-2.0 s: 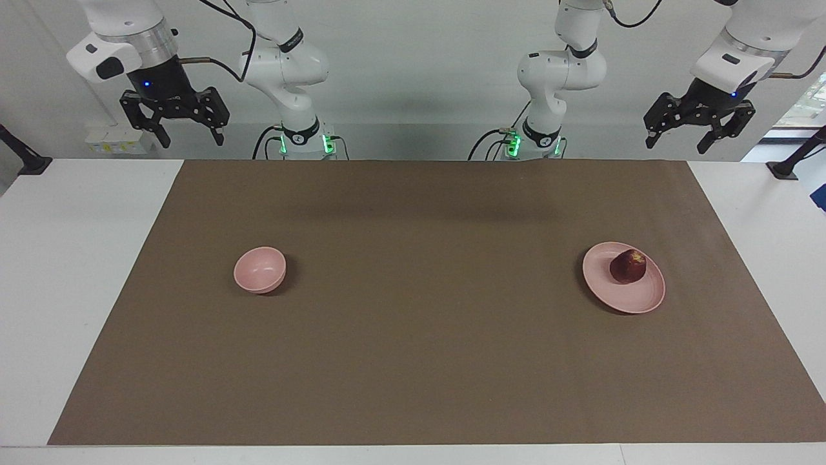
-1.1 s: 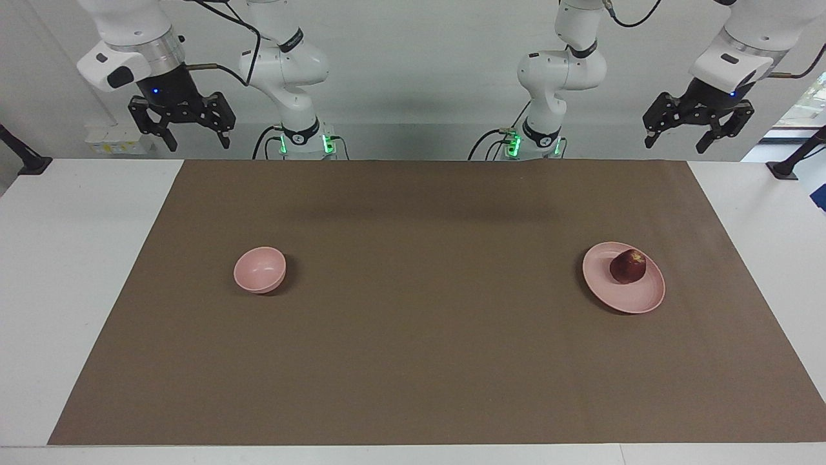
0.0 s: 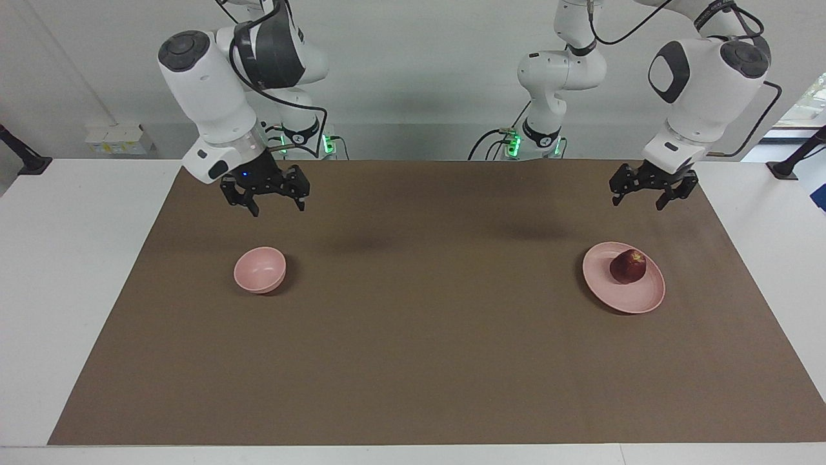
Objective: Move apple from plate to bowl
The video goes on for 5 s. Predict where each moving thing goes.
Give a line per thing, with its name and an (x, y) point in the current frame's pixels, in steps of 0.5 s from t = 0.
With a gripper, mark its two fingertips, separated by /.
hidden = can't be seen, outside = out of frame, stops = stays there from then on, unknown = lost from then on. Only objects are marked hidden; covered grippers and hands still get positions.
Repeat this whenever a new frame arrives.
dark red apple: (627, 266) (627, 266) (627, 266) (627, 267) (620, 264) (577, 256) (515, 247) (461, 238) (445, 235) (439, 232) (424, 231)
robot's left gripper: (617, 203)/(657, 207) (635, 233)/(673, 234) (622, 261)/(657, 261) (620, 267)/(644, 267) (613, 265)/(637, 267) (574, 248)/(595, 254) (504, 242)/(524, 250) (451, 229)/(470, 239) (437, 223)/(457, 234) (431, 218)/(450, 230) (423, 213)/(442, 226)
robot's right gripper: (258, 213)/(300, 207) (288, 236)/(327, 233) (320, 247)/(357, 245) (352, 256)/(389, 253) (356, 254)/(392, 252) (375, 247)/(409, 246) (403, 234)/(431, 238) (419, 224)/(438, 239) (421, 227)/(438, 243) (425, 229)/(441, 244) (417, 225)/(431, 239)

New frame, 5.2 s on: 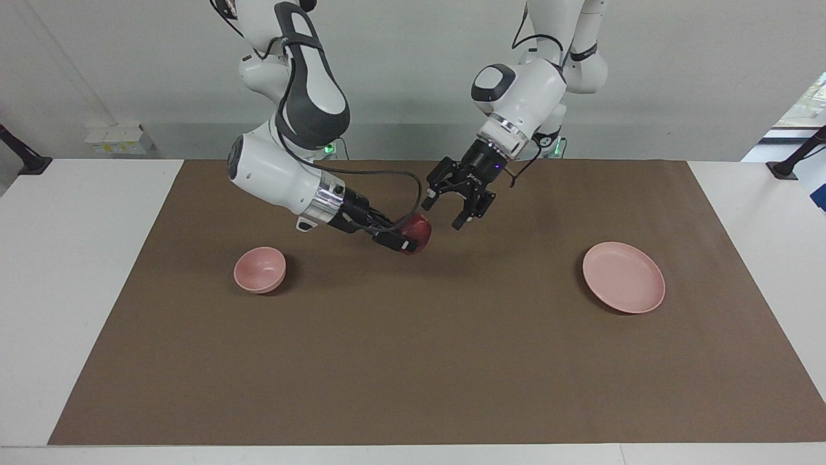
dark red apple: (413, 232) (367, 251) (281, 256) (249, 254) (253, 256) (256, 263) (256, 267) (258, 270) (260, 271) stops
robot's left gripper: (426, 210)/(453, 228) (436, 217)/(463, 233) (448, 223)/(473, 237) (472, 234)/(500, 246) (514, 242)/(550, 251) (559, 225)/(598, 231) (572, 220)/(614, 225) (577, 221)/(619, 225) (586, 214)/(630, 218) (608, 184)/(654, 187) (612, 147)/(659, 150)
robot's right gripper: (403, 233)/(415, 247) (353, 254)/(370, 264) (264, 267)/(290, 269) (233, 257)/(261, 255) (241, 260)/(268, 258) (245, 264)/(271, 263) (245, 267)/(271, 266) (246, 273)/(273, 273) (241, 274)/(276, 274) (210, 246)/(251, 247) (184, 165)/(229, 166)

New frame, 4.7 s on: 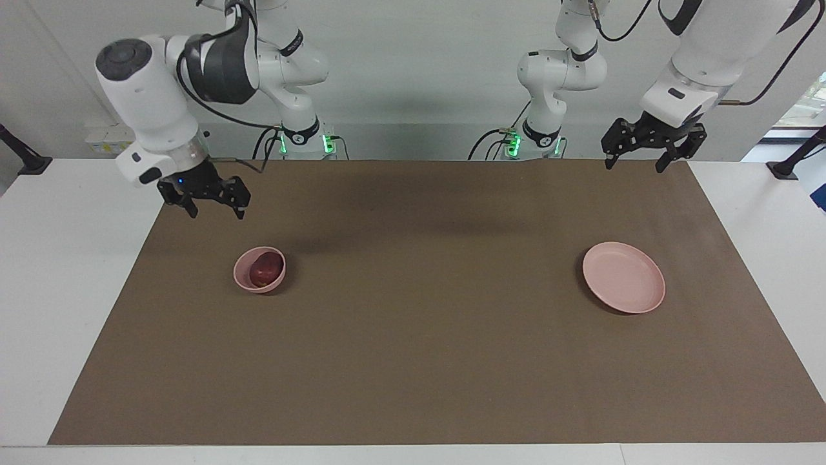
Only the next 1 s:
robot's left gripper: (610, 165)/(657, 168) (619, 138)/(666, 140) (629, 141)/(675, 142)
robot's right gripper: (197, 214)/(240, 215) (175, 138)/(222, 139) (177, 138)/(224, 139)

